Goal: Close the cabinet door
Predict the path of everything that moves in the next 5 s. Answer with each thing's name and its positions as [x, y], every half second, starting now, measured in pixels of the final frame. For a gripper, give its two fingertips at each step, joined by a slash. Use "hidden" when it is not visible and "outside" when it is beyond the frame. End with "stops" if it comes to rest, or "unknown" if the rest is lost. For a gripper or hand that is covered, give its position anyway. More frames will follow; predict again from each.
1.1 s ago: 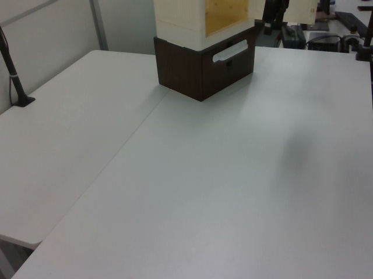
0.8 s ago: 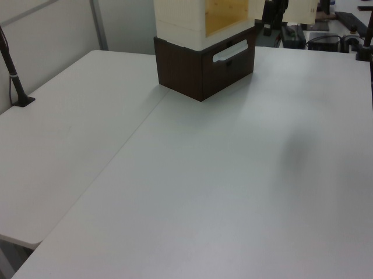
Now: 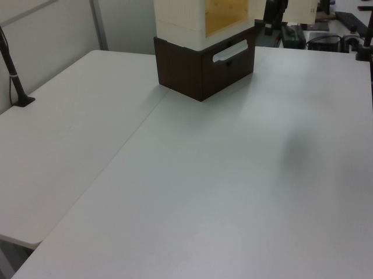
cream cabinet door: [284, 10] [284, 10] [284, 10] [284, 10] [284, 10] [284, 10] [284, 10] [282, 11] [277, 13] [250, 14] [233, 14]
gripper: [277, 27]/[268, 36] [284, 12]/[277, 21] [285, 1]/[284, 2] outside outside outside outside outside [289, 1]/[289, 1] [257, 9]/[257, 9] [232, 12]/[232, 12]

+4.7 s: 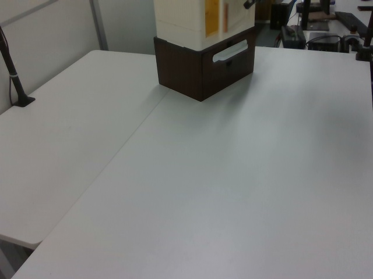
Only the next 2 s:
cream cabinet door: [235, 15] [231, 14] [228, 13] stops
gripper: [243, 9]/[243, 9] [232, 11]/[232, 11] [242, 19]/[242, 19] [277, 25]/[273, 27] [285, 27]/[276, 35]

